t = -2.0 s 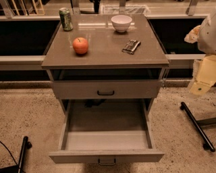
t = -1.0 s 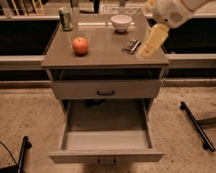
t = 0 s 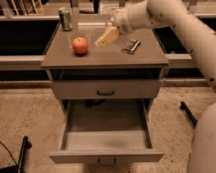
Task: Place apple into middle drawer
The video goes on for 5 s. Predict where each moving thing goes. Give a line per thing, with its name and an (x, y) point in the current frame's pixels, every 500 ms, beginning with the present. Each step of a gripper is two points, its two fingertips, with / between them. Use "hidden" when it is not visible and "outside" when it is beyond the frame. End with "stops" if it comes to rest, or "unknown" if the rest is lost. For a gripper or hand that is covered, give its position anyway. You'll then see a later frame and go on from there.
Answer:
red apple: (81, 46) (81, 46) (81, 46) (81, 46) (80, 45) (77, 46) (71, 47) (71, 44) (77, 52) (93, 69) (114, 83)
robot gripper with yellow fingers: (97, 44)/(111, 13) (96, 45)/(110, 15) (88, 46)/(102, 19) (80, 51)/(96, 26) (76, 55)/(89, 35) (72, 54)/(80, 41) (66, 54)/(75, 42) (68, 52)/(74, 36) (76, 63)/(77, 42) (91, 79)/(92, 59) (111, 93)/(116, 74)

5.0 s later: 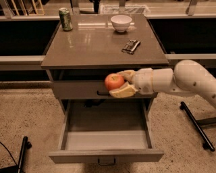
red apple: (114, 83) (117, 88) (126, 96) (138, 106) (141, 108) (126, 114) (108, 123) (97, 127) (95, 124) (88, 121) (84, 122)
robot gripper with yellow fingers: (111, 93)/(116, 74) (112, 98)/(119, 80) (122, 105)/(128, 88) (134, 115)/(139, 99) (138, 117)/(141, 101) (125, 122)/(127, 106) (106, 131)/(108, 115) (95, 135)/(97, 119) (92, 132)/(94, 116) (85, 129)/(88, 113) (82, 129)/(85, 115)

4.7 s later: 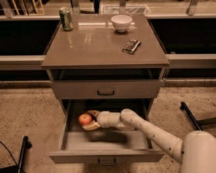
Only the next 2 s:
red apple: (85, 120) (84, 123) (82, 126) (81, 128) (81, 127)
robot gripper with yellow fingers: (83, 127)/(86, 113) (82, 130)/(84, 116) (80, 133)/(83, 119) (80, 137)/(82, 120) (81, 140)/(85, 116)

